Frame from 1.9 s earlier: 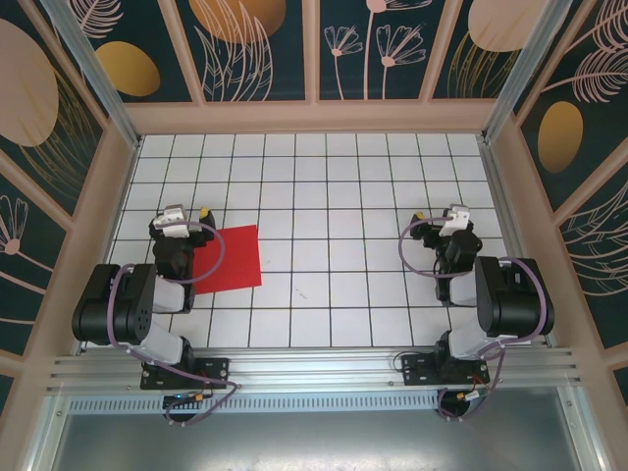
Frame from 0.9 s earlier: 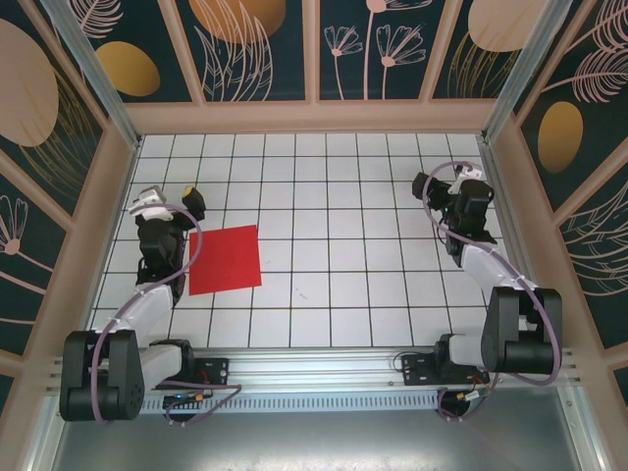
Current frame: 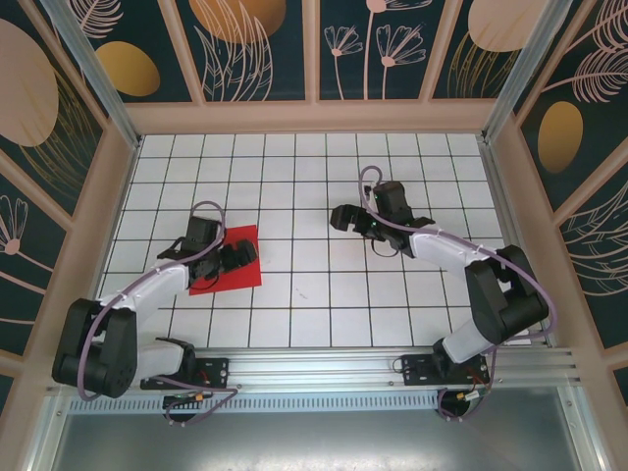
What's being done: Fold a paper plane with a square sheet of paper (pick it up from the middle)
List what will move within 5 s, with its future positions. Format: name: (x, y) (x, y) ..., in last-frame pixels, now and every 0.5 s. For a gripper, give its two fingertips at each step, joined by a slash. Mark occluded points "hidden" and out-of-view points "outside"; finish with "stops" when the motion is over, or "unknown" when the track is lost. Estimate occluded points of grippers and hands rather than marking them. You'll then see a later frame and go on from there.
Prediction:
red square sheet of paper: (224, 259) (233, 256) (275, 251) (313, 249) (331, 248) (331, 248) (331, 248) (331, 248) (333, 252) stops
robot's left gripper: (224, 265)/(251, 254) (233, 258)/(259, 248) (276, 255)/(300, 247) (332, 251)/(355, 245) (305, 234)/(331, 225) (237, 244)/(263, 228) (232, 247)/(258, 229) (235, 248)/(261, 232) (242, 248)/(268, 232) stops
robot's right gripper: (335, 218)/(361, 224) (333, 218)/(360, 225) (345, 223)/(375, 232) (372, 230)/(400, 245) (350, 224)/(376, 233) (299, 235)/(323, 233) (302, 236)/(329, 232) (306, 241)/(333, 236) (311, 243)/(336, 239) (313, 248)/(340, 246) (319, 253)/(349, 252)

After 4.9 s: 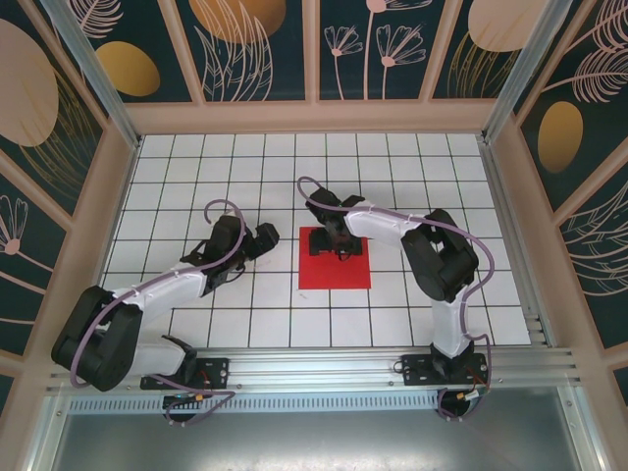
red square sheet of paper: (334, 257) (334, 257) (334, 258) (335, 258) (335, 258) (335, 258) (334, 258) (332, 257) (325, 252) (312, 243) (324, 253)
robot's left gripper: (246, 248)/(272, 233) (247, 248)/(273, 233) (247, 248)/(273, 233) (247, 246)/(273, 232) (247, 246)/(273, 232) (247, 247)/(273, 233) (248, 247)/(274, 233) (248, 247)/(274, 233) (248, 247)/(274, 233) (250, 246)/(276, 232) (265, 241)/(287, 230)
robot's right gripper: (319, 251)/(349, 251) (319, 255)/(349, 255) (319, 255)/(348, 254) (317, 255)/(350, 255) (317, 253)/(350, 253) (319, 255)/(351, 257) (323, 255)/(349, 256) (324, 254)/(345, 255) (321, 248)/(334, 249) (311, 236)/(322, 240) (325, 246)/(340, 252)

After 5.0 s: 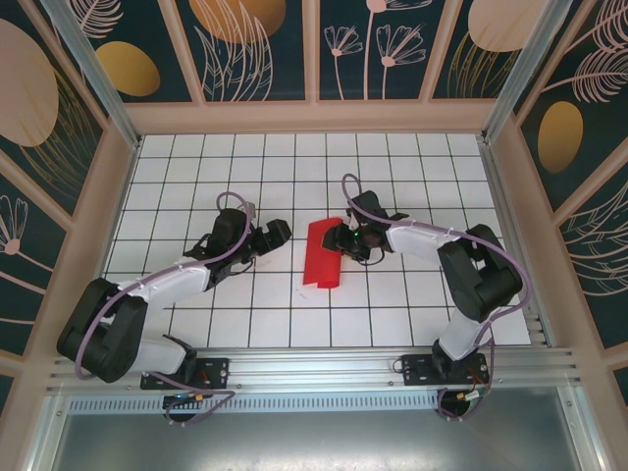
red square sheet of paper: (324, 253) (329, 254) (334, 255) stops
robot's left gripper: (265, 241)/(287, 230) (277, 239)/(295, 230) (298, 240)/(309, 236) (306, 239)/(314, 237) (307, 242)/(315, 239) stops
robot's right gripper: (325, 246)/(340, 252) (332, 249)/(353, 257) (342, 249)/(363, 255) stops

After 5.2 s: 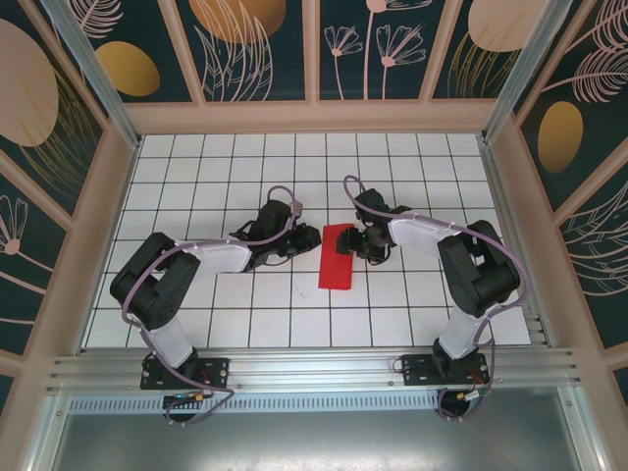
robot's left gripper: (317, 241)/(321, 239) (326, 244)/(328, 243) (326, 251)/(327, 250) stops
robot's right gripper: (342, 252)/(362, 257) (341, 252)/(362, 257) (341, 252)/(362, 257) (339, 241)/(358, 246) (335, 244)/(339, 246) (342, 254)/(346, 256) (343, 256)/(348, 258) (341, 255)/(346, 258) (344, 268)/(349, 270) (340, 266)/(345, 269) (343, 274)/(348, 277)

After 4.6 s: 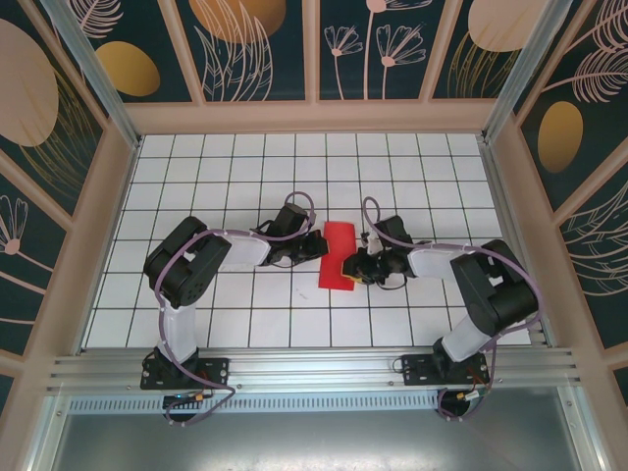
robot's right gripper: (342, 272)/(347, 275) (342, 272)/(348, 275) (343, 282)/(348, 286) (342, 282)/(347, 285) (343, 272)/(348, 276) (346, 250)/(351, 254) (346, 245)/(351, 248) (347, 244)/(352, 247) (345, 229)/(350, 233) (346, 233)/(351, 237) (347, 223)/(352, 227)

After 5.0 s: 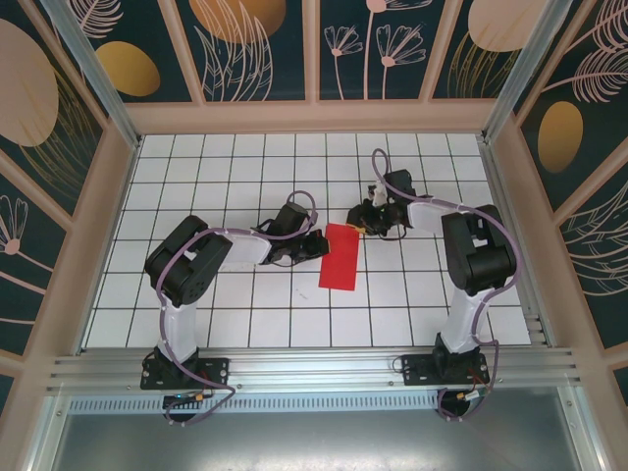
robot's left gripper: (328, 251)/(328, 251) (328, 251)/(328, 251) (328, 251)/(328, 251) (328, 250)/(329, 250) (316, 243)/(328, 239) (308, 258)/(319, 253) (313, 258)/(323, 253) (315, 255)/(327, 250) (318, 254)/(329, 249) (322, 255)/(331, 250) (324, 256)/(333, 251)
robot's right gripper: (346, 223)/(352, 226) (349, 225)/(354, 228) (349, 220)/(355, 223) (350, 224)/(357, 228) (354, 240)/(365, 245) (344, 252)/(359, 254) (347, 250)/(357, 254) (347, 255)/(357, 260) stops

